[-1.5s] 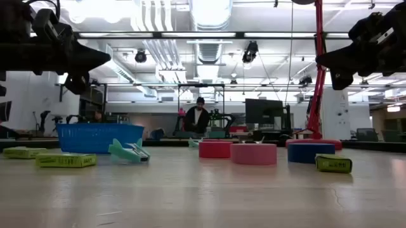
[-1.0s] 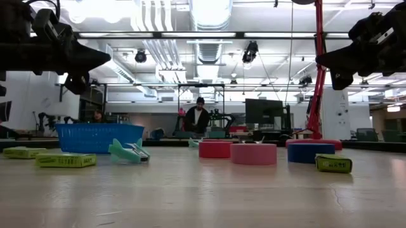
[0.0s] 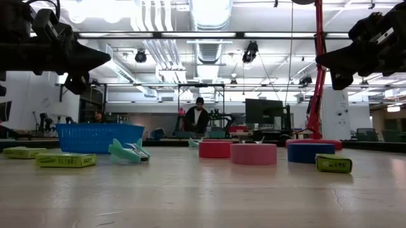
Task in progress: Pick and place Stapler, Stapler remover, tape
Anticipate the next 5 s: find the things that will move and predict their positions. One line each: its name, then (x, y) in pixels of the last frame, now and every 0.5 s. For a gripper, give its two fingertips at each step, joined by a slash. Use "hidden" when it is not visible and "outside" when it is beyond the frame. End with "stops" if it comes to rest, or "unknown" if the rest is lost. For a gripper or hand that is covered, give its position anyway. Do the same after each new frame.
blue tape roll: (311, 153) (311, 153) (311, 153) (311, 153) (311, 153) (311, 153) (311, 153) (312, 153) (311, 140) (322, 117) hidden
robot's right gripper: (317, 59)/(317, 59) (317, 59)/(317, 59) (314, 49)/(314, 49) (303, 73)/(303, 78) (286, 87)/(289, 99) (292, 107)/(294, 116) (304, 138)/(302, 140) (305, 150)/(304, 150) (303, 142)/(303, 142) (330, 99)/(329, 101) outside

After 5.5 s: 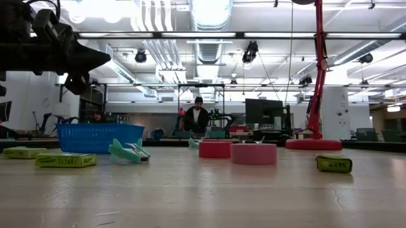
pink tape roll: (254, 154) (254, 154) (254, 154) (254, 154) (254, 154) (254, 154) (254, 154) (254, 154) (258, 150) (277, 135) hidden
robot's right gripper: outside outside outside outside (284, 33)/(278, 45) (257, 109)/(250, 111) (259, 149)/(252, 145) (260, 146)/(256, 144) (258, 145)/(257, 145) (300, 108)/(298, 109) outside

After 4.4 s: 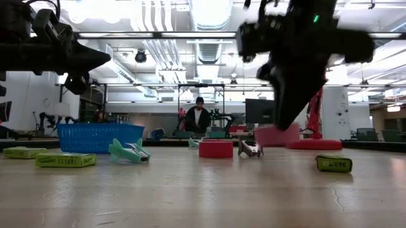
robot's left gripper: (111, 67)/(110, 66) (111, 67)/(110, 66) (111, 67)/(110, 66) (111, 67)/(110, 66) (111, 67)/(110, 66) (111, 67)/(110, 66) (111, 67)/(110, 66) (111, 67)/(110, 66) (111, 67)/(110, 66) (113, 67)/(113, 65) (115, 45)/(115, 43)
robot's right gripper: (286, 122)/(284, 122) (398, 39)/(395, 41) outside outside outside outside (334, 43)/(328, 50) (338, 62)/(335, 64) (357, 47)/(357, 47) (369, 9)/(369, 9) (371, 13)/(371, 13)

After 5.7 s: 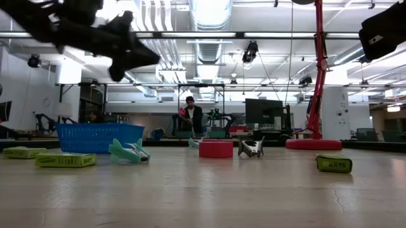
robot's left gripper: (162, 58)/(163, 55) (207, 87)/(215, 85) (217, 115)/(225, 116) (215, 131)/(222, 134) (212, 135)/(221, 137) (215, 139)/(220, 140) (216, 139)/(217, 139) (223, 127)/(223, 127) (216, 129)/(222, 129) (211, 140)/(215, 144) (213, 143)/(214, 144)
robot's right gripper: (366, 25)/(366, 25) (373, 29)/(373, 29) (375, 43)/(375, 43) (375, 42)/(375, 42) (373, 41)/(373, 41) (373, 41)/(373, 41) (373, 41)/(373, 41) (374, 41)/(373, 41) (373, 35)/(373, 35) stops

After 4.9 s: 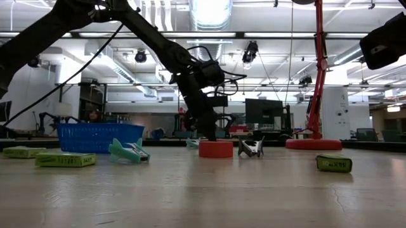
red tape roll: (211, 144) (228, 123) (253, 77) (286, 8) (294, 0) (296, 0) hidden hidden hidden hidden hidden
robot's left gripper: (213, 143)/(214, 144) (216, 139)/(216, 140) (261, 65)/(261, 64) outside outside outside outside outside outside (295, 1)/outside (295, 5)/outside
robot's right gripper: (373, 36)/(373, 36) (373, 35)/(373, 35) (373, 29)/(373, 29) (363, 11)/(363, 11) outside outside outside outside outside outside outside

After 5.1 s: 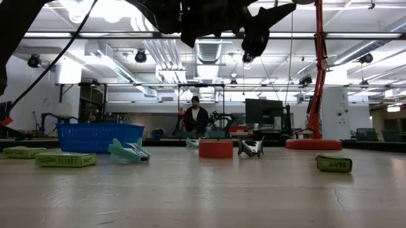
red tape roll: (216, 149) (216, 149) (216, 149) (216, 149) (216, 149) (215, 149) (223, 133) (265, 32) (272, 17) (280, 1) (284, 0)
robot's left gripper: (294, 6)/outside (295, 12)/outside (291, 27)/(286, 5) (225, 119)/(228, 112) (213, 141)/(215, 141) (215, 150)/(215, 151) (225, 144)/(225, 144) (260, 5)/outside outside outside outside
robot's right gripper: outside outside outside outside outside outside outside (377, 12)/(359, 15) outside outside outside

